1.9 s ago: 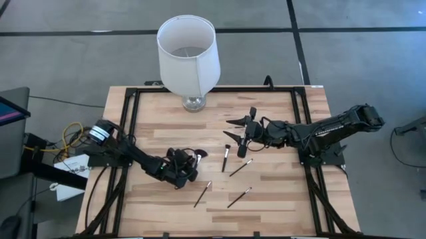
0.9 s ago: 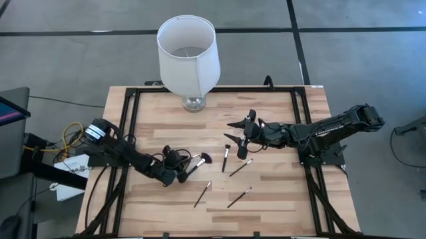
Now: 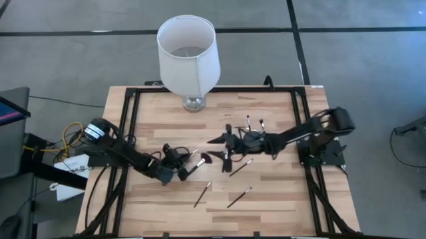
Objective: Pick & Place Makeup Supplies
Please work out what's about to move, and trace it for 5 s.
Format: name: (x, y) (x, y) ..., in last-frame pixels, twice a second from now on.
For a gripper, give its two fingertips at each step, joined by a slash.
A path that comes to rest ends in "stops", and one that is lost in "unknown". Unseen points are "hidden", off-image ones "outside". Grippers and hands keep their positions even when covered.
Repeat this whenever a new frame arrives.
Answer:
thin makeup brush: (186, 157) (185, 153) (190, 150) (192, 150) (193, 150) (194, 151) (197, 147) hidden hidden hidden hidden
robot's left gripper: (190, 155)/(190, 155) (191, 150)/(191, 150) (190, 150)/(191, 150) (191, 151)/(192, 151) (192, 152)/(192, 153) (192, 154)/(193, 156) (176, 151)/(176, 156) (184, 137)/(186, 141) (189, 134)/(190, 137) (196, 147)/(197, 150) (198, 157)/(200, 162)
robot's right gripper: (206, 152)/(207, 143) (201, 154)/(201, 148) (193, 156)/(192, 148) (191, 154)/(191, 150) (191, 152)/(191, 152) (192, 153)/(192, 153) (195, 147)/(195, 147) (245, 124)/(245, 123) (243, 122)/(243, 121) (240, 127)/(241, 125) (234, 124)/(237, 119)

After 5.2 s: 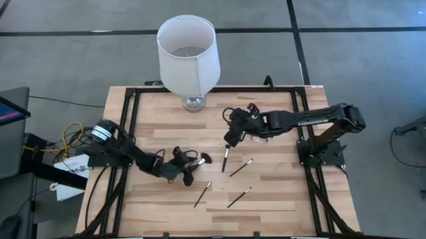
fan makeup brush: (199, 165) (198, 164) (195, 157) (191, 143) (190, 140) (189, 139) (188, 137) (187, 137) (187, 137) (194, 132) (235, 127)
robot's left gripper: (198, 159)/(200, 165) (196, 162)/(198, 165) (198, 156)/(198, 157) (189, 141)/(190, 142) (189, 139)/(190, 140) (186, 135)/(187, 136) (187, 136)/(188, 138) (188, 137)/(189, 138) (188, 137)/(190, 140) (180, 135)/(184, 140) (177, 134)/(182, 138)
robot's right gripper: (228, 124)/(233, 118) (224, 127)/(229, 121) (212, 153)/(213, 148) (205, 160)/(206, 154) (193, 150)/(193, 141) (191, 149)/(192, 142) (187, 137)/(189, 133) (186, 135)/(187, 133) (186, 135)/(187, 134) (190, 132)/(191, 130) (241, 122)/(243, 121)

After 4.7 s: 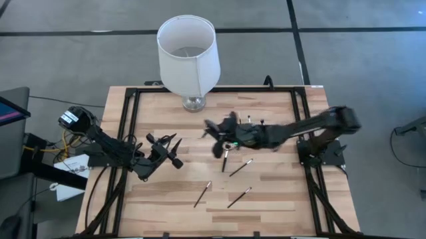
fan makeup brush: (208, 129) (259, 125) (255, 127) (251, 128) stops
robot's left gripper: (177, 134)/(182, 138) (177, 133)/(182, 137) (178, 131)/(182, 135) (193, 144)/(195, 148) (210, 152)/(212, 157) (222, 151)/(225, 155) (226, 155)/(229, 159) (224, 152)/(227, 156) (218, 157)/(221, 162) (207, 185)/(209, 191) (203, 187)/(206, 192)
robot's right gripper: (205, 129)/(206, 127) (255, 123)/(256, 122) (252, 125)/(254, 124) (247, 128)/(250, 126) (239, 125)/(244, 120) (237, 135)/(242, 128) (230, 131)/(234, 124) (229, 132)/(233, 125) (230, 144)/(233, 136) (230, 147)/(233, 139) (229, 148)/(232, 141)

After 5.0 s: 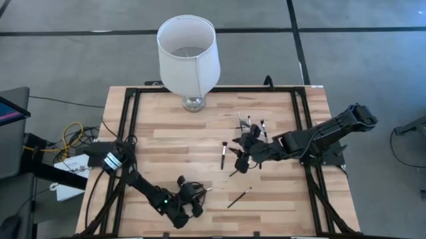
thin makeup brush: (199, 195) (198, 191) (197, 193) (190, 182) (188, 177) (189, 175) (189, 176) (189, 175) (202, 167) hidden hidden
robot's left gripper: (203, 187)/(206, 192) (201, 188)/(203, 192) (203, 189)/(203, 189) (197, 178)/(197, 178) (193, 172)/(193, 172) (193, 173)/(193, 174) (192, 175)/(192, 175) (192, 177)/(193, 179) (185, 171)/(187, 177) (183, 160)/(184, 165) (188, 152)/(191, 155)
robot's right gripper: (229, 148)/(232, 141) (227, 156)/(229, 149) (215, 179)/(215, 171) (207, 190)/(207, 185) (197, 177)/(197, 170) (191, 177)/(189, 172) (190, 176)/(190, 175) (190, 175)/(190, 175) (193, 170)/(193, 170) (254, 135)/(254, 135) (269, 128)/(269, 127)

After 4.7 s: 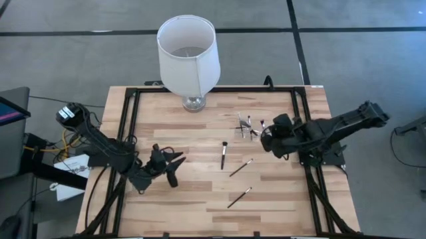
robot's left gripper: (184, 153)/(186, 157) (189, 152)/(191, 155) (189, 153)/(191, 156) (194, 158)/(196, 161) (224, 176)/(225, 180) (237, 168)/(238, 172) (240, 163)/(241, 169) (240, 162)/(241, 170) (214, 153)/(216, 161) (210, 153)/(212, 160) (210, 152)/(212, 160)
robot's right gripper: (269, 128)/(270, 128) (266, 128)/(267, 128) (265, 130)/(267, 128) (257, 133)/(261, 129) (249, 156)/(252, 151) (272, 164)/(273, 157) (270, 160)/(271, 156) (252, 183)/(250, 178) (241, 176)/(240, 172) (238, 171)/(236, 167) (237, 171)/(236, 169)

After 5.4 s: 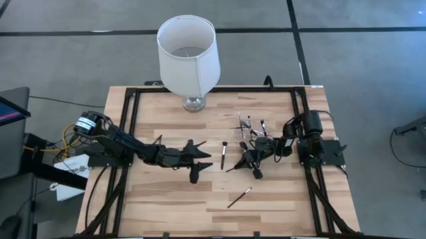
thin makeup brush: (239, 166) (235, 166) (234, 168) (231, 167) (231, 168) (231, 168) (230, 168) (230, 161) (216, 147) (218, 155) (219, 159)
robot's left gripper: (212, 156)/(213, 164) (226, 165)/(227, 173) (226, 163)/(227, 170) (224, 166)/(225, 173) (224, 168)/(224, 172) (223, 168)/(224, 172) (224, 170)/(224, 170) (226, 164)/(226, 165) (211, 151)/(211, 151) (215, 159)/(215, 160) (214, 164)/(214, 164)
robot's right gripper: (235, 169)/(235, 169) (230, 168)/(230, 168) (229, 170)/(229, 170) (226, 170)/(226, 170) (226, 170)/(225, 170) (225, 170)/(225, 170) (225, 170)/(225, 169) (221, 165)/(220, 162) (251, 156)/(250, 152) (224, 155)/(224, 152) (219, 159)/(218, 156)

